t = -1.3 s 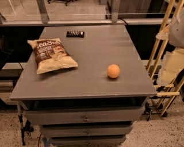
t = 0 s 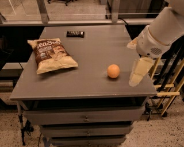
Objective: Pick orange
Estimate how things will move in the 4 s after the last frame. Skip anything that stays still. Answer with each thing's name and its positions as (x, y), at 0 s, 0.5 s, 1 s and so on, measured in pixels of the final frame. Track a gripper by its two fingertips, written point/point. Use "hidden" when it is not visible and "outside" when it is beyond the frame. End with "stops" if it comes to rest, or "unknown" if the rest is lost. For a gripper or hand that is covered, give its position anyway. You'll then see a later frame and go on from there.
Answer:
robot gripper: (133, 85)/(128, 46) (125, 86)/(120, 49) (120, 87)/(113, 51) (118, 87)/(110, 52) (118, 89)/(108, 54) (117, 89)/(106, 55) (116, 84)/(107, 58) (114, 77)/(108, 61) (113, 74)/(108, 61)

